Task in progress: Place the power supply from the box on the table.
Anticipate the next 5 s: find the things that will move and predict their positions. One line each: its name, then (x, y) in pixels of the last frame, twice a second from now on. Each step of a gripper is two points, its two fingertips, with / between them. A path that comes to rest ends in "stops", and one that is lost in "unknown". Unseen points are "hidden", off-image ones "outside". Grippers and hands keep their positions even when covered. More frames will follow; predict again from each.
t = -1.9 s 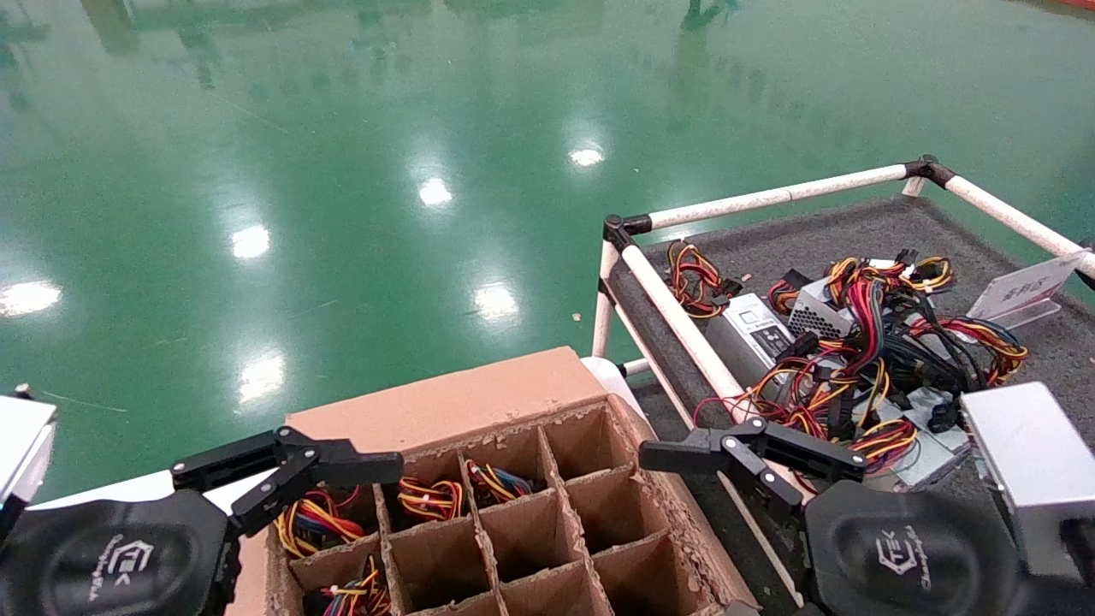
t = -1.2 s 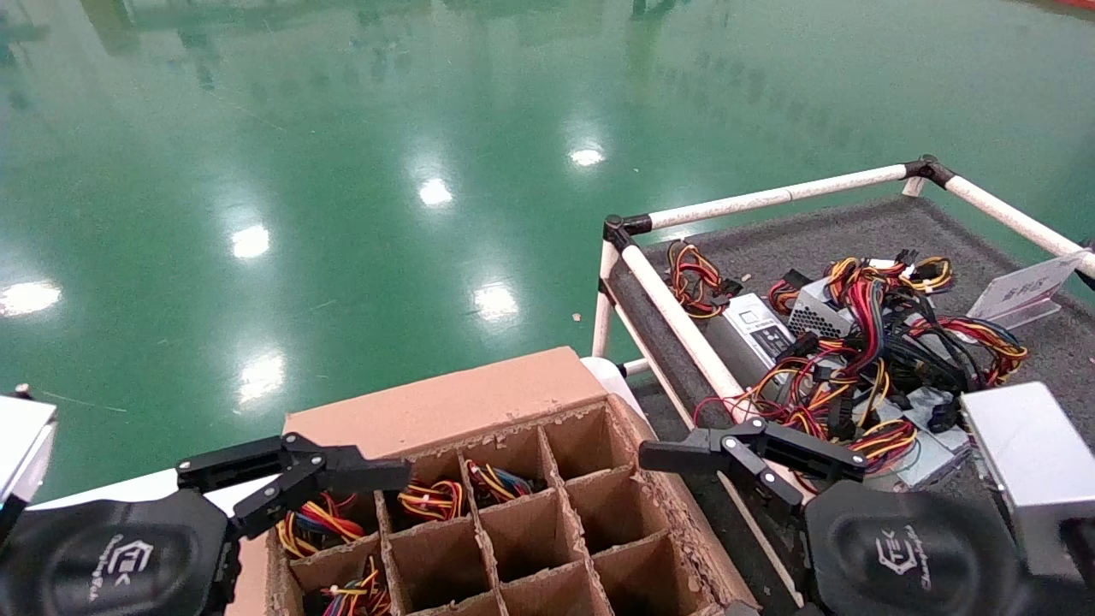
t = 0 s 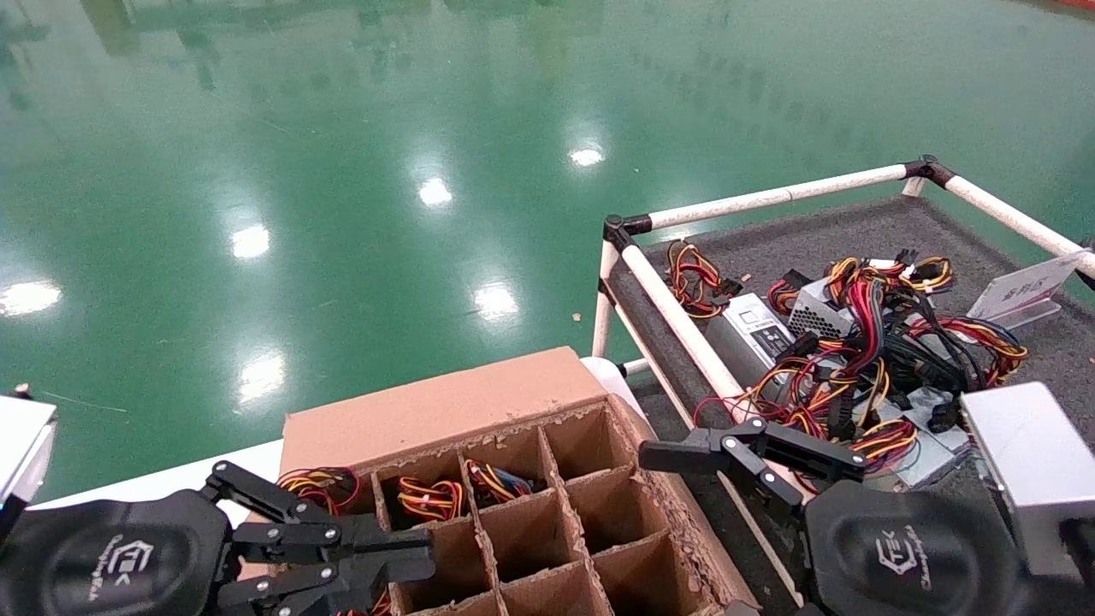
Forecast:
grey power supply with cables: (508, 522) (508, 522) (508, 522) (508, 522) (508, 522) (508, 522) (508, 522) (508, 522) (508, 522) (508, 522) (500, 501)
robot's left gripper: (341, 572)/(343, 548) (342, 565)/(343, 554) (338, 586)/(342, 535) outside/(332, 504) outside/(320, 488) stops
robot's right gripper: outside/(641, 501) outside/(641, 508) outside/(608, 524) (537, 584)/(549, 486) (492, 534)/(511, 454) (487, 505)/(511, 442) (483, 492)/(502, 452) (479, 485)/(495, 454) (476, 491)/(487, 471) (471, 473)/(475, 467) (445, 439)/(448, 434)

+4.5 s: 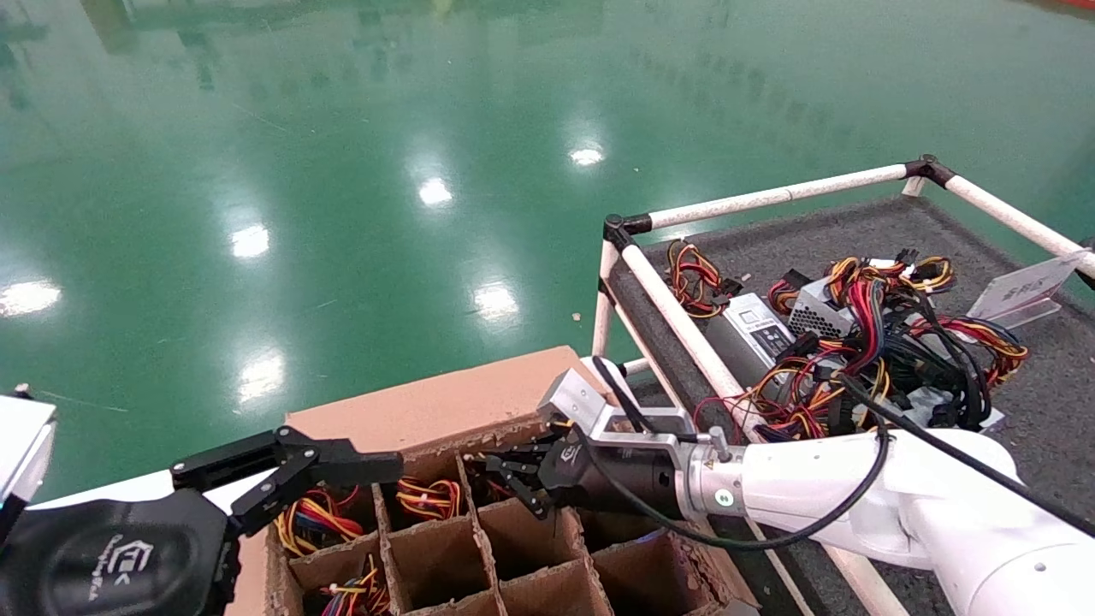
grey power supply with cables: (508, 522) (500, 501) (524, 375) (549, 248) (773, 209) (1047, 192) hidden (1093, 445) (1064, 436) (1016, 390) (1008, 401)
robot's right gripper: (471, 473)/(475, 467) (445, 439)/(448, 434) (439, 315)/(442, 310) (533, 27)/(536, 22) outside outside outside outside outside (1052, 287)/(1057, 285) (1019, 316)/(1023, 314)

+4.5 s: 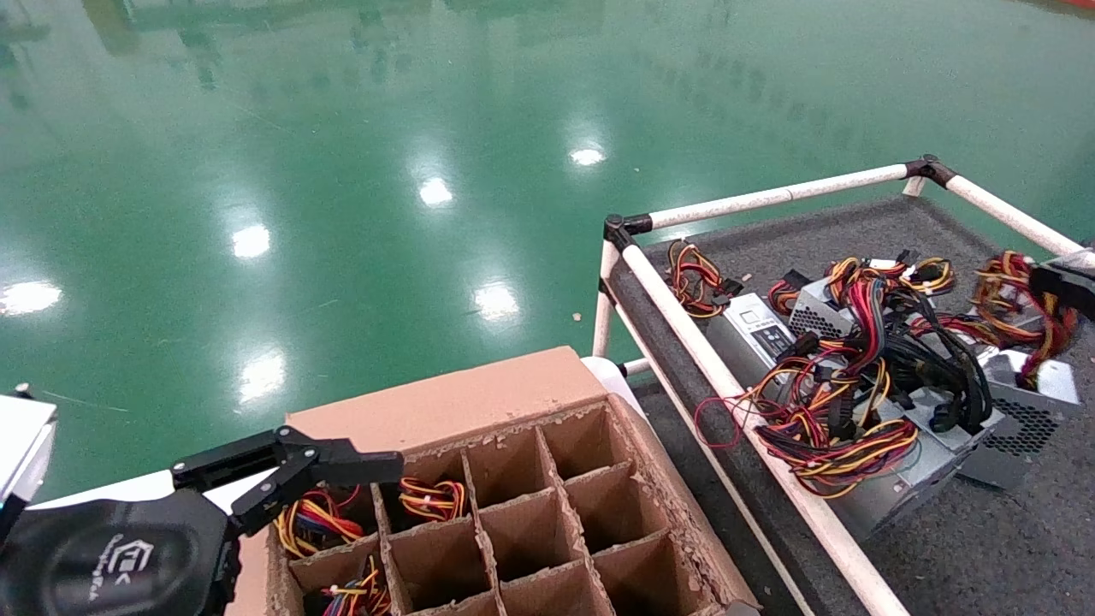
grey power supply with cables: (1016, 390) (1008, 401) (1001, 412) stops
robot's right gripper: (1052, 287)/(1057, 285) (1019, 316)/(1023, 314) (1015, 341)/(1021, 338) (1011, 345)/(1031, 335) (997, 340)/(1039, 316) (934, 290)/(981, 250) (881, 295)/(922, 248) (803, 343)/(834, 283) (735, 419)/(756, 338) (673, 546)/(684, 424) outside/(638, 512)

